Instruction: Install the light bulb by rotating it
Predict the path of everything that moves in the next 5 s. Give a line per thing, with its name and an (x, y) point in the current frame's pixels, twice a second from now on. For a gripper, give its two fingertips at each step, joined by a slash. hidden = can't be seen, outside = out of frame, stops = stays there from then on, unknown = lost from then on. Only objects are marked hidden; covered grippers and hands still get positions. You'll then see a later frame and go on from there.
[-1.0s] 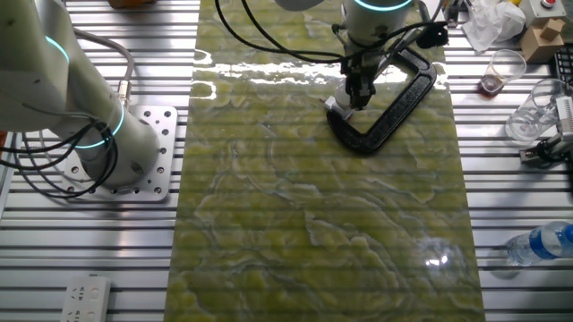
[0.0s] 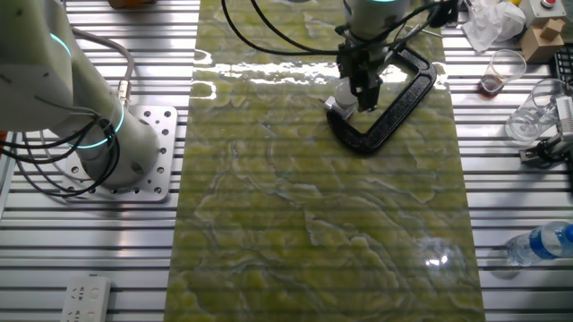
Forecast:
gripper: (345, 79)/(361, 108) (338, 83)/(367, 104) (335, 88)/(370, 99) (335, 90)/(370, 96) (338, 91)/(365, 96) (338, 90)/(363, 97) (341, 90)/(361, 98) (343, 88)/(360, 100) (345, 86)/(358, 102) (348, 85)/(354, 103) (350, 85)/(353, 103)

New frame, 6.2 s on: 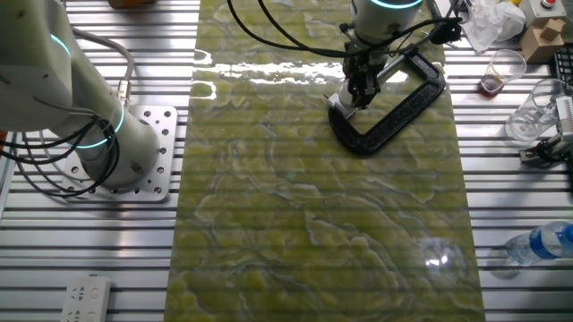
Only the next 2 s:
gripper: (349, 85)/(355, 104) (349, 85)/(355, 104) (347, 83)/(357, 105) (346, 75)/(363, 105) (351, 63)/(366, 94)

